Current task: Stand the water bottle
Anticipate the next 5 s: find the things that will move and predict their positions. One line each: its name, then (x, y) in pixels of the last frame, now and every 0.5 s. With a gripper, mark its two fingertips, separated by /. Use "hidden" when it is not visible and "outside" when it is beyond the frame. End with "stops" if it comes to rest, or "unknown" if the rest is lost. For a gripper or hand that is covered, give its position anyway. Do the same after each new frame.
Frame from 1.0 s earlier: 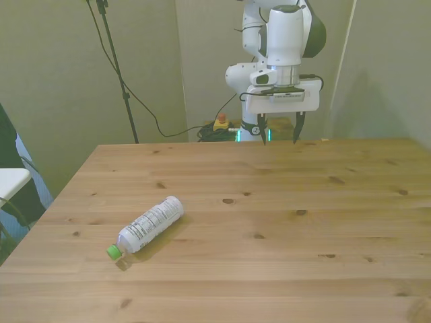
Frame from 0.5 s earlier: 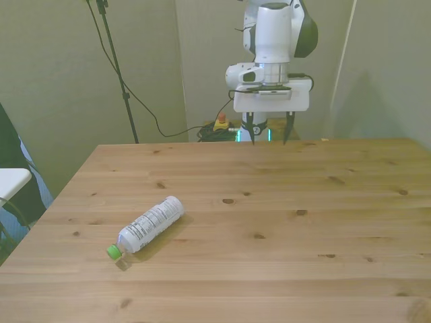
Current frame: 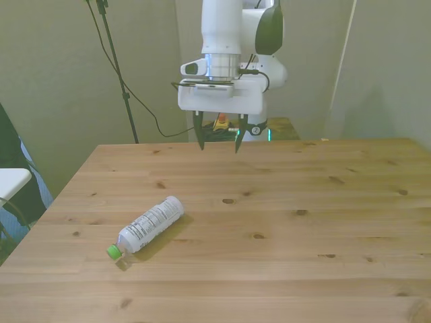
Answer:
white water bottle with green cap: (150, 225) (150, 225) (150, 225) (150, 225) (150, 225) (151, 226) (153, 228) (155, 228) (153, 227) (163, 205) (176, 208)
gripper: (201, 147)/(232, 150) (168, 156)/(199, 162) (111, 184)/(137, 197) (100, 217)/(123, 234) (112, 244)/(135, 263) (115, 249)/(138, 268) (119, 250)/(135, 264) (126, 253)/(132, 258) (118, 236)/(124, 241) (111, 177)/(117, 182) (153, 170)/(160, 174)

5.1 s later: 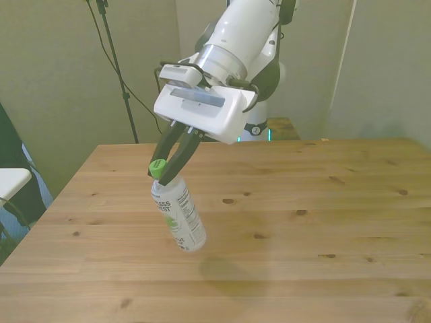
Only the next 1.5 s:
white water bottle with green cap: (178, 210) (183, 239) (182, 253) (187, 253)
gripper: (155, 174)/(162, 179) (166, 204)/(172, 211) (166, 219)/(172, 227) (170, 217)/(179, 227)

